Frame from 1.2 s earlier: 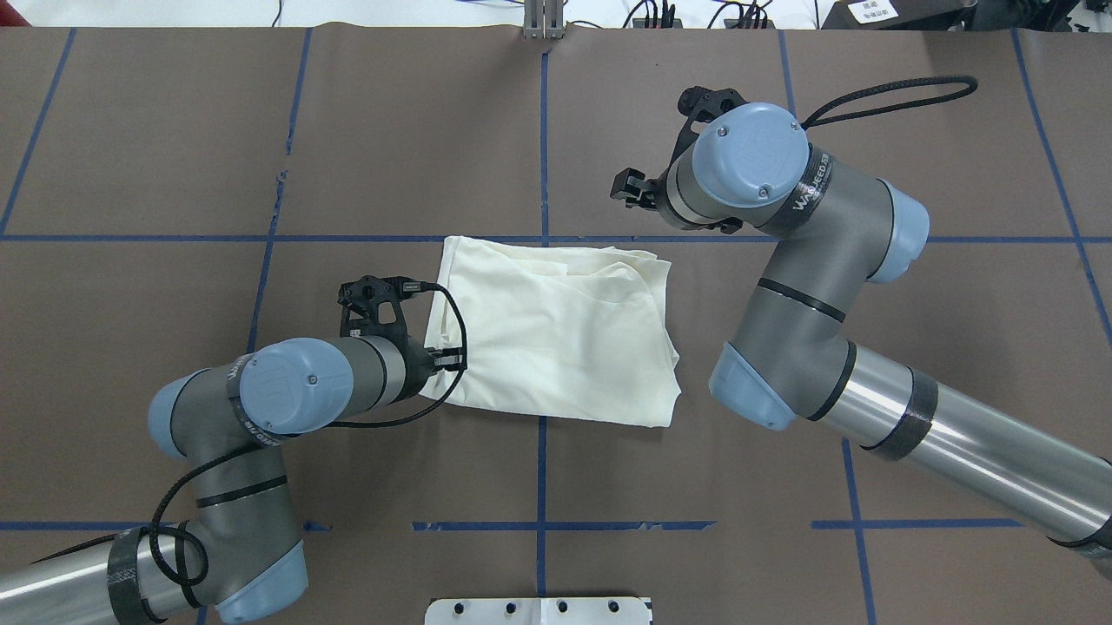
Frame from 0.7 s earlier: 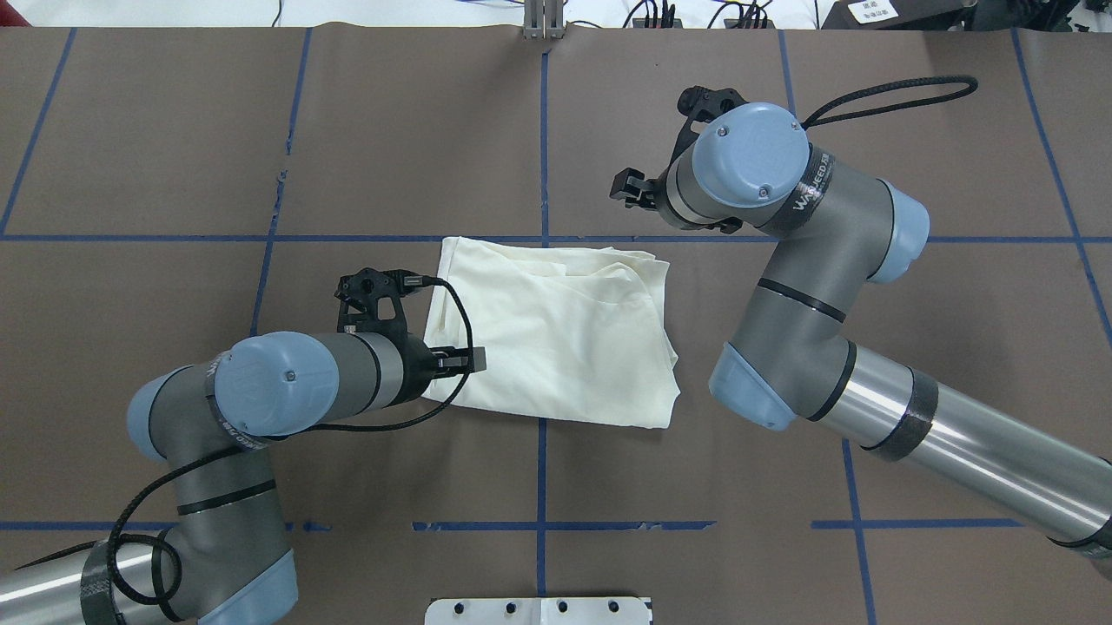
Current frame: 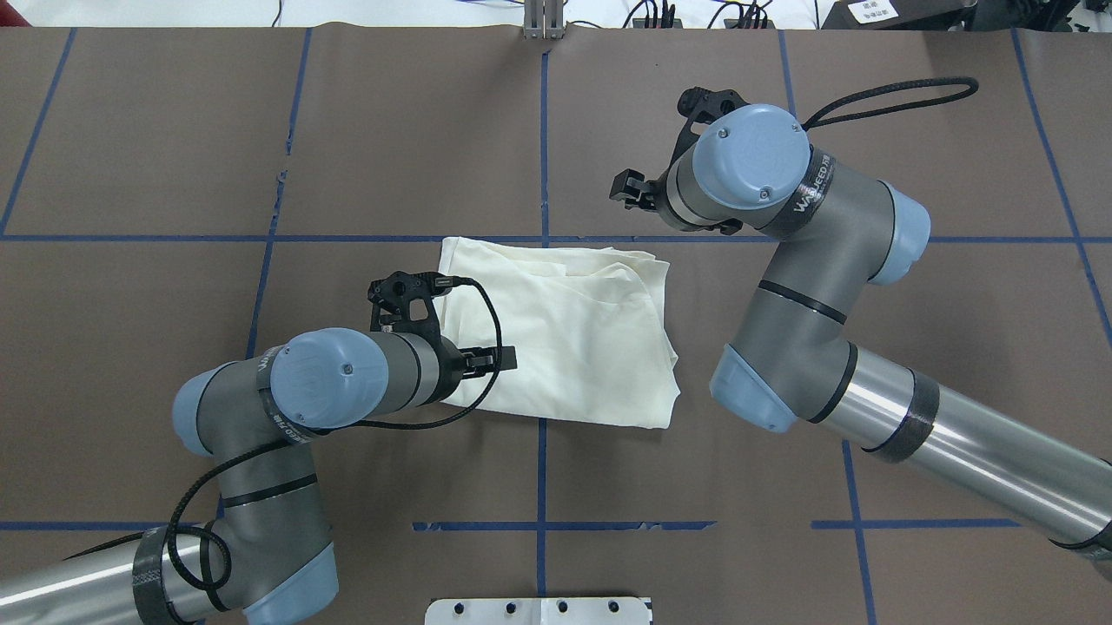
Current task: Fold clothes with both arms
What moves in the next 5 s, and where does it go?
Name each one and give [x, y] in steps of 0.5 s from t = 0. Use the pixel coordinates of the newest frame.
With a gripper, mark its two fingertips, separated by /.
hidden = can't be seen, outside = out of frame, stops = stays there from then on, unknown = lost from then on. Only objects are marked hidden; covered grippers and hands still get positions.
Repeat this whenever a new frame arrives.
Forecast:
robot's left gripper: [443, 367]/[504, 360] [443, 382]/[505, 375] [448, 403]/[509, 399] [439, 372]/[505, 371] [342, 304]/[414, 316] [136, 220]/[208, 254] outside outside outside outside outside
robot's right gripper: [631, 203]/[694, 223] [632, 205]/[695, 225] [634, 208]/[697, 227] [635, 212]/[699, 229] [702, 200]/[773, 203] [922, 181]/[996, 163] outside outside outside outside outside

